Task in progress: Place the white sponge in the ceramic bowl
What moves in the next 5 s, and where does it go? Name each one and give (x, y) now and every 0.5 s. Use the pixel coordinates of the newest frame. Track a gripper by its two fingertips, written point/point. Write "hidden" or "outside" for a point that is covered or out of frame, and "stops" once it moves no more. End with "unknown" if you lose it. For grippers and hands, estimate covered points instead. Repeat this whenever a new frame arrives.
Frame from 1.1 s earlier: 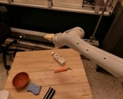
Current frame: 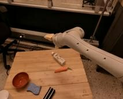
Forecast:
robot's right gripper: (54, 47)/(44, 36) (54, 47)/(44, 36) (54, 47)/(44, 37) (46, 51)/(32, 45) (44, 56)/(29, 56) (39, 64)/(24, 67) (39, 67)/(25, 71) (40, 69)/(26, 74) (40, 69)/(26, 75) (33, 70)/(22, 83) (30, 81)/(20, 97)

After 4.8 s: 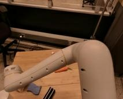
blue sponge: (34, 89) (34, 89) (34, 89) (34, 89) (34, 89) (35, 89) (39, 87) (38, 76) (22, 72) (15, 71) (17, 75)
robot's right gripper: (30, 76)/(20, 91) (32, 80)/(21, 95) (33, 79)/(23, 94) (33, 81)/(24, 95) (35, 82)/(26, 95) (32, 88)/(29, 93) (37, 85)/(36, 86) (33, 73)/(32, 73) (14, 70)/(13, 71) (9, 71)/(8, 71) (12, 74)/(8, 78)

